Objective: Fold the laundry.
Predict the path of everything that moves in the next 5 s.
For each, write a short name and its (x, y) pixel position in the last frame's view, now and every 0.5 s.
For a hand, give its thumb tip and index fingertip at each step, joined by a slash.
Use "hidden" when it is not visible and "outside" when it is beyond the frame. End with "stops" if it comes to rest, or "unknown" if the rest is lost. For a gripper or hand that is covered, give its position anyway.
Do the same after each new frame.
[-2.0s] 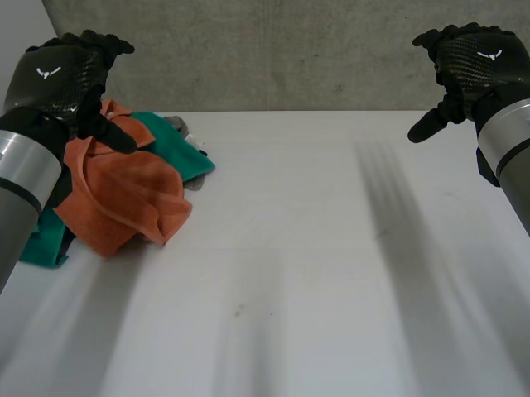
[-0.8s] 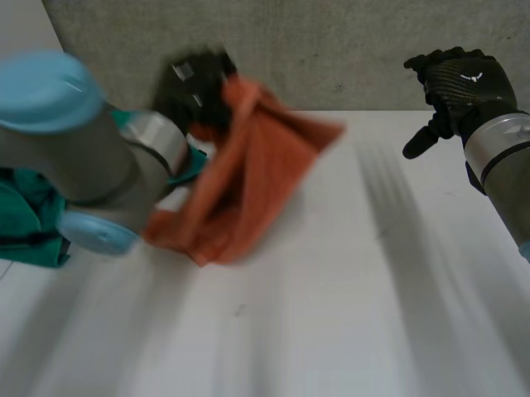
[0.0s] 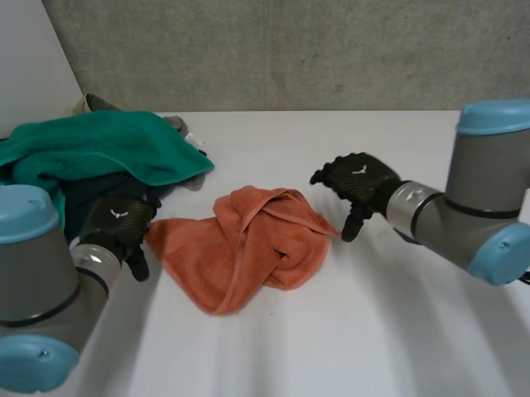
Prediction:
orange towel: (244, 246) (244, 246) (245, 246) (257, 180) (289, 155) (288, 116) (259, 194) (266, 177) (291, 162) (315, 71) (305, 100)
left robot hand: (142, 277)/(158, 204) (144, 261)/(170, 212) (162, 247)/(182, 215) (134, 152)/(145, 128) (133, 94)/(140, 73) (125, 15)/(133, 5) (153, 22)/(159, 7) (148, 32)/(156, 24) (114, 104)/(122, 80) (112, 25)/(119, 19) (119, 61)/(123, 36)
right robot hand: (347, 238)/(312, 181) (322, 247)/(297, 206) (320, 231)/(305, 204) (356, 147)/(336, 117) (413, 125)/(392, 93) (434, 152)/(403, 105) (381, 254)/(335, 189) (374, 178)/(349, 123) (429, 142)/(409, 116) (474, 34)/(457, 28) (449, 104)/(436, 68)

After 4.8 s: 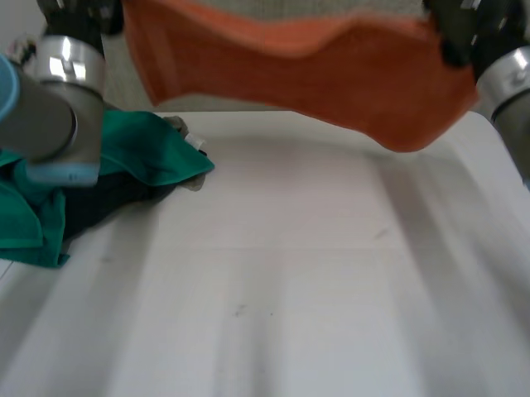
orange towel: (302, 70) (310, 145) (316, 199) (321, 192) (323, 65) (306, 161) (312, 239) (315, 238) (315, 229) (332, 232) (346, 230)
left robot hand: (116, 29)/(118, 7) (125, 108)/(130, 80) (116, 187)/(128, 155) (107, 186)/(123, 157) (107, 48)/(114, 30) (135, 184)/(147, 157) (130, 249)/(149, 213) (146, 211)/(163, 168) (159, 197)/(176, 139) (157, 215)/(180, 146) (153, 209)/(174, 134)
right robot hand: (451, 62)/(435, 21) (445, 167)/(437, 140) (475, 227)/(466, 205) (524, 173)/(506, 147) (527, 34)/(522, 24) (481, 186)/(465, 167) (495, 257)/(466, 228) (490, 219)/(465, 170) (487, 225)/(464, 172) (515, 250)/(504, 212) (453, 205)/(430, 172)

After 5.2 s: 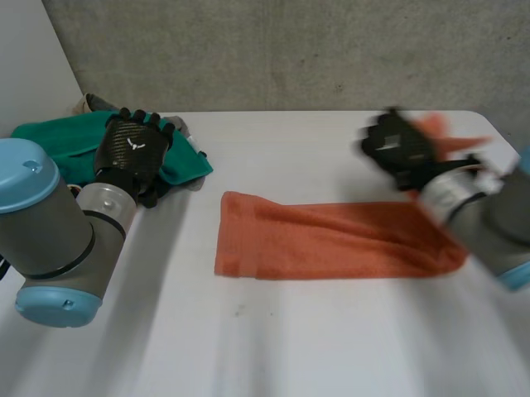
orange towel: (348, 227) (324, 236) (309, 238) (293, 235) (290, 234) (288, 234) (286, 235) (288, 230) (296, 218) (408, 180) (486, 166)
left robot hand: (150, 204)/(170, 127) (161, 200)/(182, 121) (170, 206)/(192, 129) (184, 177)/(204, 96) (245, 212)/(262, 142) (274, 226)/(299, 158) (273, 213)/(315, 138) (274, 205)/(326, 126) (278, 206)/(332, 125) (287, 190)/(343, 102) (295, 182)/(354, 90)
right robot hand: (402, 182)/(364, 149) (351, 236)/(311, 174) (377, 216)/(348, 173) (302, 236)/(266, 171) (331, 233)/(312, 163) (349, 245)/(339, 175) (336, 274)/(327, 202) (332, 274)/(324, 209) (342, 231)/(336, 187) (450, 179)/(453, 148) (520, 171)/(528, 133)

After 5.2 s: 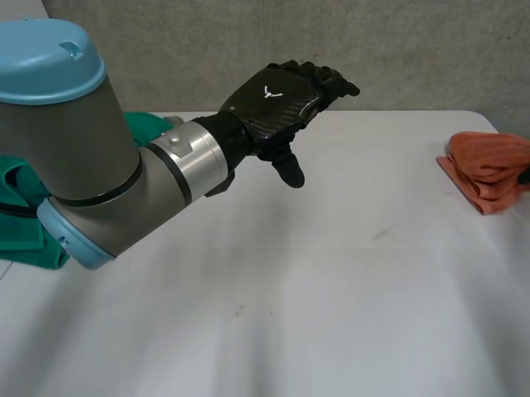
green towel: (89, 175) (89, 175) (88, 171) (158, 182) (306, 231) (305, 246) (305, 239) (300, 231) (284, 224) (271, 220) (275, 223)
left robot hand: (297, 184)/(358, 92) (174, 169)/(209, 97) (77, 139)/(91, 89) (143, 115)/(159, 71) (254, 197)/(276, 130) (221, 283)/(238, 223) (225, 241)/(240, 198) (210, 199)/(221, 169) (183, 181)/(188, 155) (161, 174)/(162, 151) (164, 179)/(165, 155)
right robot hand: (519, 180)/(528, 136) (453, 218)/(435, 162) (401, 249)/(361, 182) (417, 241)/(383, 171) (439, 240)/(414, 167) (431, 320)/(390, 252) (417, 323)/(384, 259) (405, 316)/(384, 260) (411, 270)/(397, 232) (431, 215)/(417, 190) (431, 222)/(417, 198)

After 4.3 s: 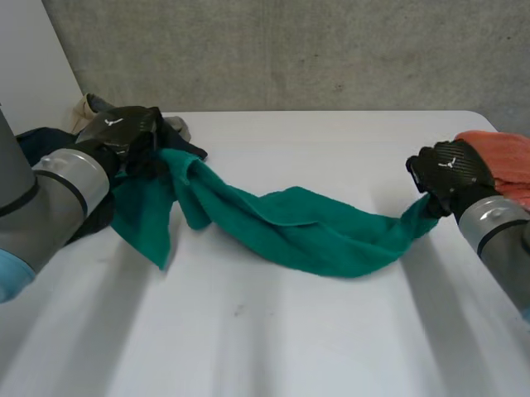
green towel: (269, 219) (274, 222) (278, 224) (282, 228) (281, 231) (278, 231) (281, 241) (276, 230) (279, 202) (316, 127) (305, 202)
left robot hand: (159, 172)/(161, 149) (163, 177)/(164, 154) (167, 183)/(167, 158) (169, 188)/(169, 163) (165, 192)/(164, 166) (161, 192)/(158, 169) (162, 215)/(163, 190) (159, 194)/(157, 169) (152, 162)/(150, 139) (140, 89)/(147, 63) (143, 229)/(156, 203)
right robot hand: (431, 212)/(417, 186) (431, 219)/(417, 195) (431, 226)/(416, 203) (428, 243)/(413, 218) (418, 288)/(400, 252) (428, 274)/(410, 246) (457, 247)/(438, 212) (420, 277)/(407, 243) (451, 199)/(440, 179) (492, 72)/(481, 44) (449, 245)/(425, 214)

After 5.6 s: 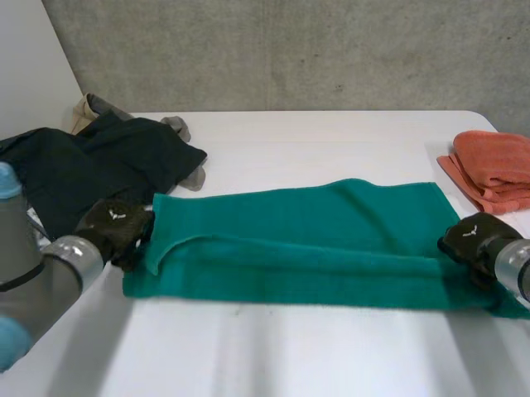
green towel: (319, 250) (319, 252) (310, 233) (302, 218) (319, 219) (375, 225) (339, 228) (331, 234) (331, 234) (330, 229) (327, 229)
left robot hand: (131, 265)/(148, 237) (135, 273)/(153, 244) (146, 230)/(156, 193) (155, 198)/(158, 151) (159, 209)/(161, 138) (162, 206)/(166, 128) (168, 204)/(182, 125) (206, 211)/(225, 137) (281, 232)/(303, 171) (238, 234)/(258, 165) (212, 222)/(233, 142)
right robot hand: (479, 281)/(446, 249) (499, 299)/(469, 269) (461, 226)/(438, 187) (437, 182)/(420, 139) (476, 235)/(460, 200) (481, 202)/(473, 173) (345, 211)/(310, 167) (370, 252)/(337, 192) (399, 265)/(375, 217) (418, 260)/(393, 223) (327, 223)/(297, 190)

